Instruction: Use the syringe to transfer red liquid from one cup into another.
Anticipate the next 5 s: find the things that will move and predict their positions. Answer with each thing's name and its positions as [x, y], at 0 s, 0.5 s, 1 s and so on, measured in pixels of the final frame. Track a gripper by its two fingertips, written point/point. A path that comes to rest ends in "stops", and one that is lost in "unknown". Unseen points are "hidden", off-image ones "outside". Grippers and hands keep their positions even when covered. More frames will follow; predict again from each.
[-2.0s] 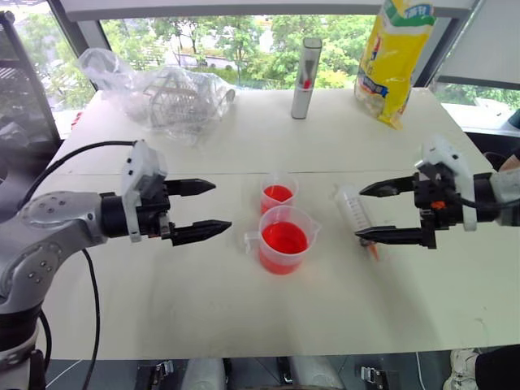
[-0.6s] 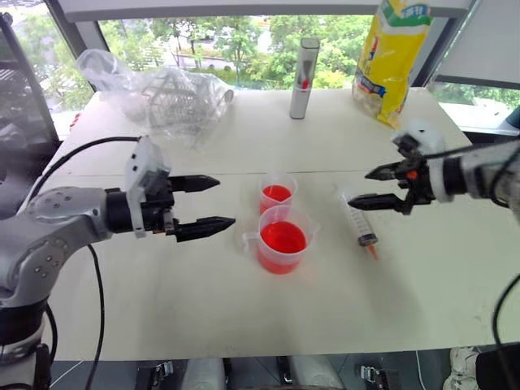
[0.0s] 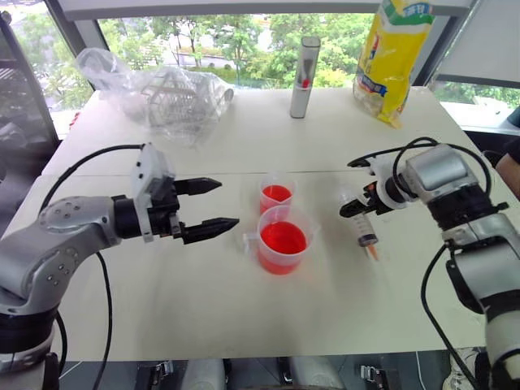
clear plastic syringe with orange tip: [355, 215] [350, 161] [345, 106] [300, 165] [284, 204] [285, 206] [286, 207] [286, 208] [287, 207] stops
left gripper: [223, 184]/[240, 220] [227, 163]/[243, 200] [231, 141]/[246, 180] [254, 126]/[261, 169] [274, 133]/[280, 175] [285, 149]/[295, 189] [292, 167]/[294, 173] [293, 167]/[294, 172] [293, 163]/[295, 168] [293, 158]/[295, 163] [293, 154]/[295, 159]
right gripper: [340, 214]/[361, 197] [330, 159]/[356, 143] [321, 105]/[352, 89] [281, 167]/[308, 152] [267, 205]/[292, 189] [267, 207]/[292, 192] [268, 209]/[293, 193] [269, 211]/[294, 195] stops

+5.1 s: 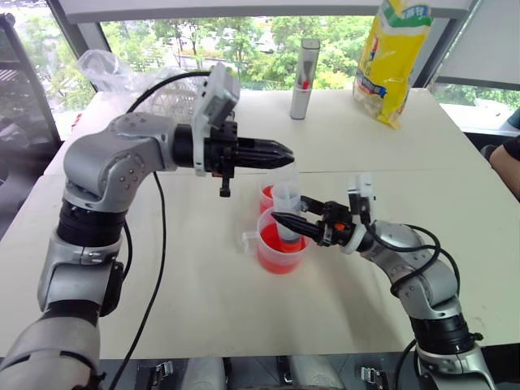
clear plastic syringe with orange tip: [287, 203] [285, 203] [279, 198] [285, 163] [291, 106] [283, 125] [282, 128] stops
left gripper: [293, 153]/[295, 158] [289, 146]/[292, 160] [256, 117]/[270, 157] [200, 100]/[222, 131] [210, 119]/[231, 152] [245, 53]/[273, 86] [275, 56]/[300, 85] [293, 71]/[298, 77] [292, 75]/[297, 81] [292, 81]/[296, 88] [291, 86]/[295, 92]
right gripper: [271, 214]/[296, 197] [269, 215]/[294, 198] [263, 213]/[288, 195] [266, 180]/[294, 163] [271, 119]/[298, 106] [265, 135]/[290, 122] [265, 139]/[290, 125] [266, 139]/[290, 125] [264, 142]/[288, 128] [262, 142]/[288, 128] [263, 136]/[288, 124]

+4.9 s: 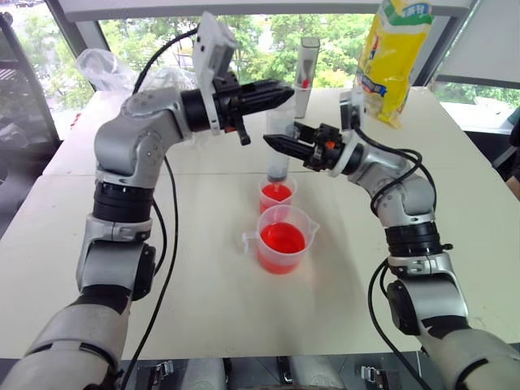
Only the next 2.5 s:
clear plastic syringe with orange tip: [280, 132] [280, 132] [283, 124] [284, 119] [342, 157] [354, 219]
left gripper: [291, 85]/[295, 91] [290, 89]/[294, 94] [275, 86]/[301, 119] [219, 116]/[244, 142] [224, 165]/[245, 194] [226, 171]/[247, 200]
right gripper: [262, 136]/[288, 124] [263, 136]/[288, 124] [266, 125]/[292, 110] [266, 116]/[293, 103] [322, 149]/[345, 143] [334, 210]/[354, 199]

